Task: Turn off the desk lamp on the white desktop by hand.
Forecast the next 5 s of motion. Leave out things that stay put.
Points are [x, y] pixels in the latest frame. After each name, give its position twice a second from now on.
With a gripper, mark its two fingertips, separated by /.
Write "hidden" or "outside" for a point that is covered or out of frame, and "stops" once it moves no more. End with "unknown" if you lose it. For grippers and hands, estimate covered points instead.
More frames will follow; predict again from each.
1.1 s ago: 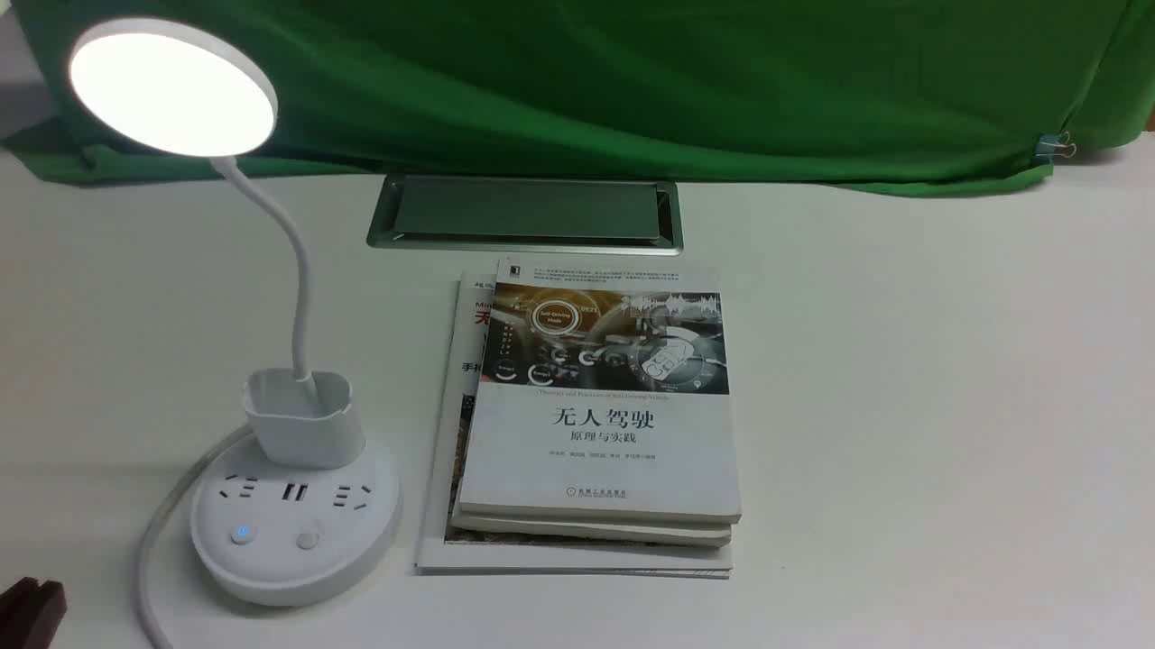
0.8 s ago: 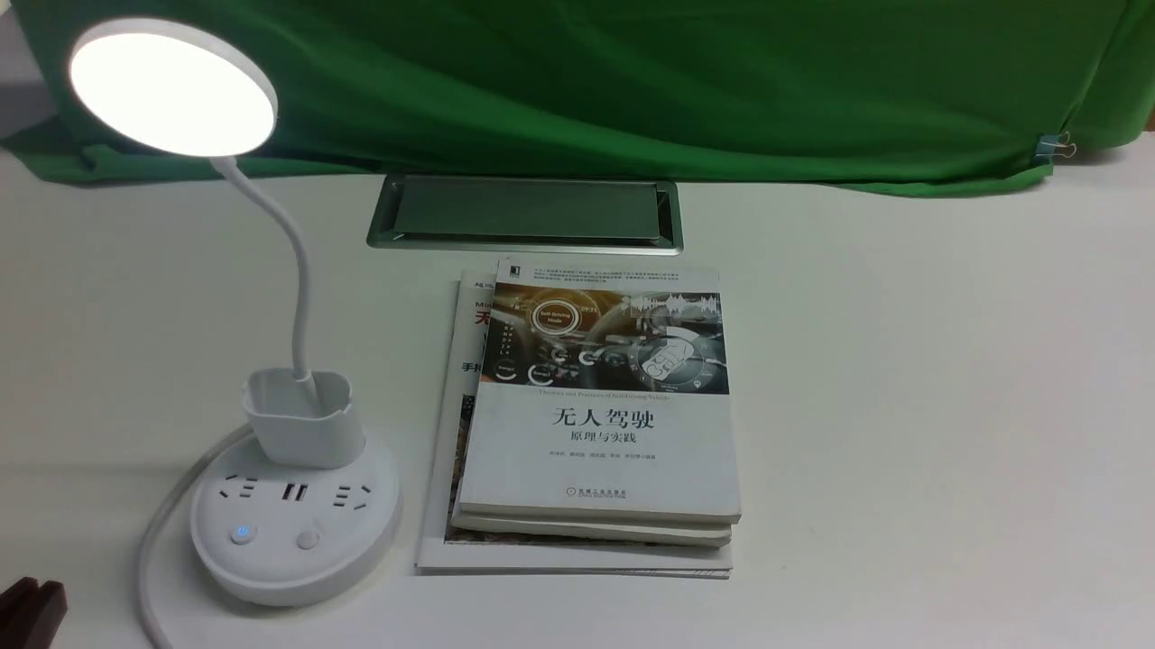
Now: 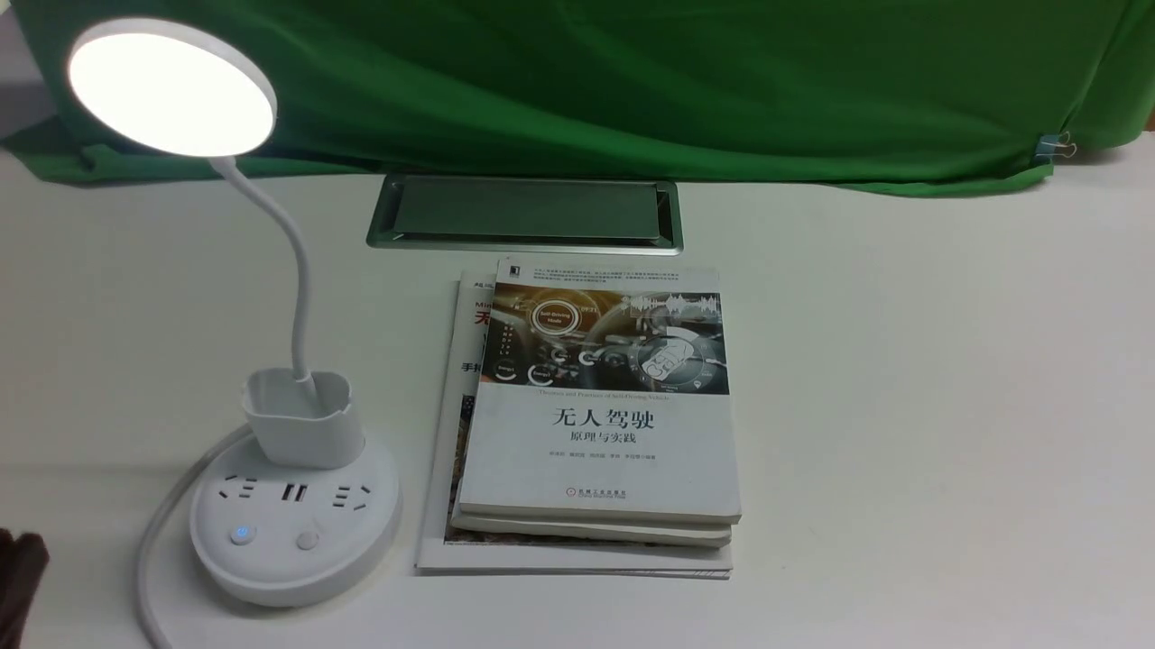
robot's left gripper: outside/[3, 548] outside outside [63, 486]/[82, 486] [267, 498]/[281, 502] [323, 529]/[336, 533] [327, 509]/[340, 513] [319, 525]/[329, 528] [320, 501]/[321, 502] [265, 406]/[267, 406] outside

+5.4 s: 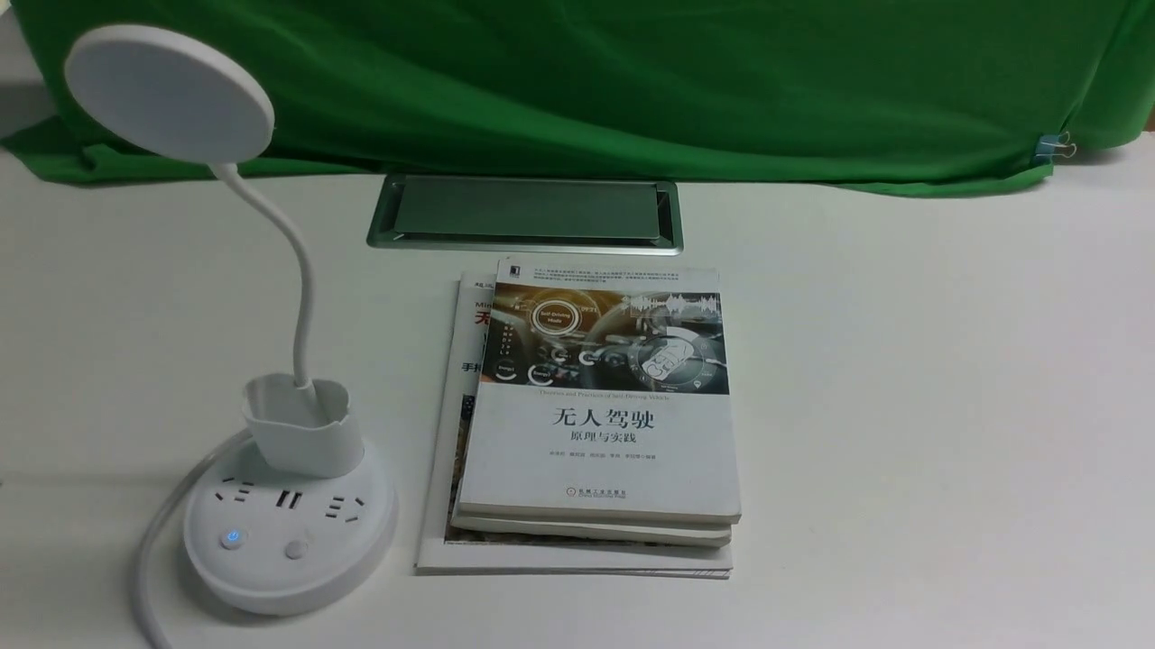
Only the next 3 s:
robot's left gripper: outside outside [25, 581]/[29, 582] stops

